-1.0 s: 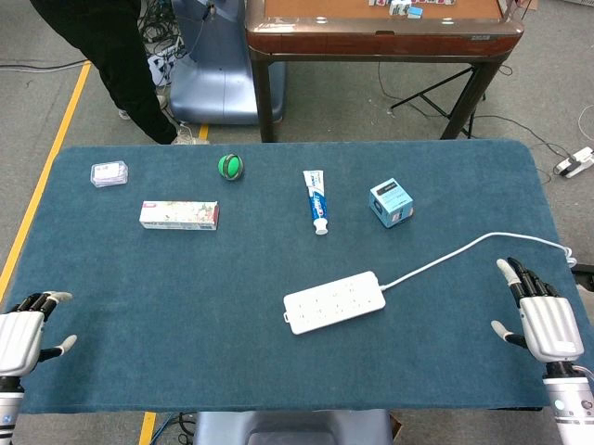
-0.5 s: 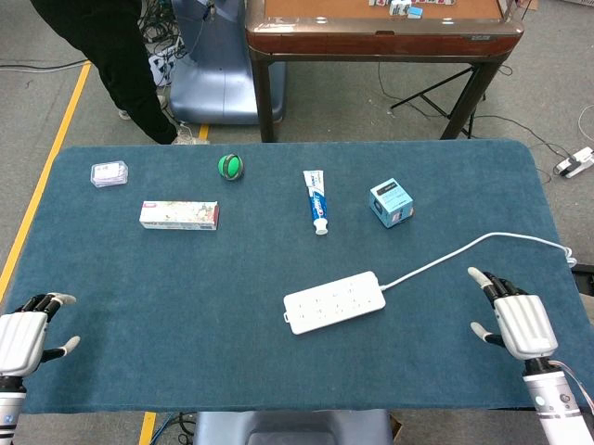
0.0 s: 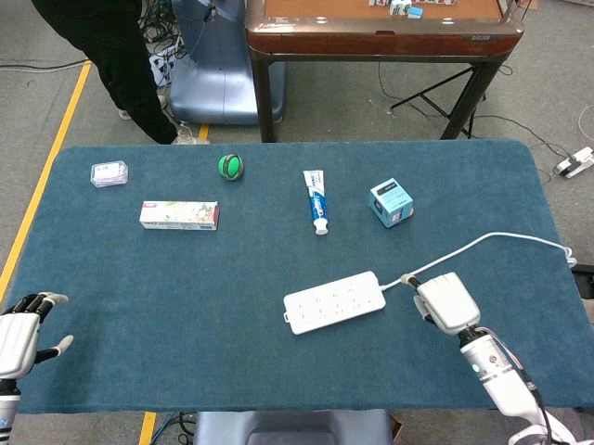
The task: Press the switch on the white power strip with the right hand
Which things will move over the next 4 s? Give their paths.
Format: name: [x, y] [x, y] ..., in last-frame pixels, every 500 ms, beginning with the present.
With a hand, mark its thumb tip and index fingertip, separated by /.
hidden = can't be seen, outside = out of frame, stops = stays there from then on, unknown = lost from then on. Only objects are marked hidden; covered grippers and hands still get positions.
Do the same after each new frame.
right robot hand: [417, 299]/[404, 279] [397, 300]/[383, 286] [387, 304]/[372, 290] [383, 301]/[369, 288] [379, 301]/[366, 288] [378, 301]/[366, 289] [384, 299]/[371, 286] [421, 297]/[409, 275] [474, 317]/[469, 284]

